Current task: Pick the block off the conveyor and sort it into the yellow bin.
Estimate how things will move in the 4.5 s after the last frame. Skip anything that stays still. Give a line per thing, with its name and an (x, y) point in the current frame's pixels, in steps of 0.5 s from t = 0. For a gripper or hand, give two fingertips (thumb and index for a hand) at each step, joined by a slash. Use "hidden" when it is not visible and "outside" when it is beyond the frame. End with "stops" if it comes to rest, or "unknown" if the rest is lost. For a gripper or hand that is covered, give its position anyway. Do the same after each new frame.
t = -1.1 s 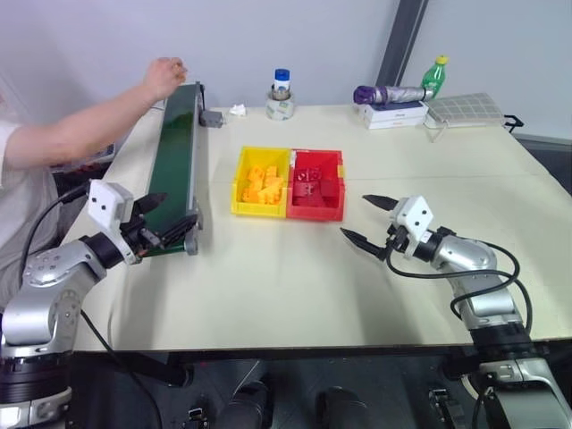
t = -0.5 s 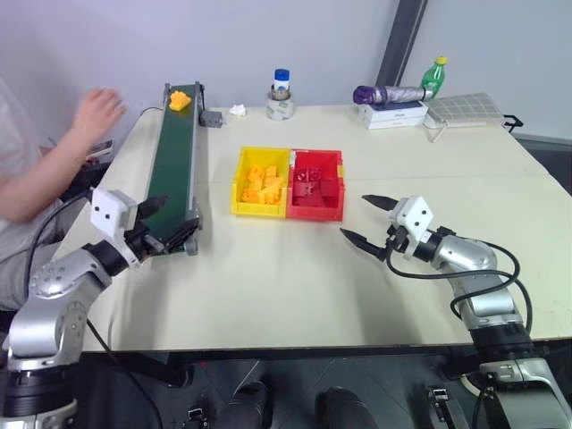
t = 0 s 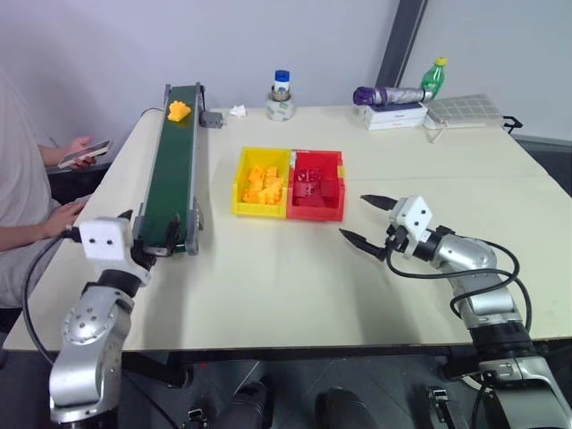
yellow toy block: (179, 112) (179, 122) (178, 133) (176, 146) (173, 160) (170, 176) (165, 192) (177, 187) (241, 161) (263, 179)
left gripper: (132, 210)/(177, 214) (111, 214)/(159, 215) (112, 220)/(159, 221) (113, 218)/(160, 219) (120, 213)/(165, 214) (121, 181)/(158, 193) (143, 176)/(175, 186) (168, 176)/(193, 180) (231, 142)/(254, 144) (224, 152)/(253, 165)
hand on the left: (80, 203)/(88, 200) (79, 205)/(87, 203) (78, 206)/(86, 204) (78, 206)/(86, 204) (81, 167)/(93, 174) (75, 156)/(91, 159) (70, 161)/(85, 164) (78, 162)/(93, 164) (88, 186)/(98, 187) (77, 201)/(86, 201)
hand on the right: (90, 139)/(95, 160) (89, 140)/(92, 163) (88, 140)/(93, 163) (88, 143)/(92, 164) (88, 145)/(93, 164) (86, 145)/(93, 164) (84, 146)/(89, 165) (86, 145)/(91, 164) (86, 144)/(89, 166) (81, 146)/(84, 167)

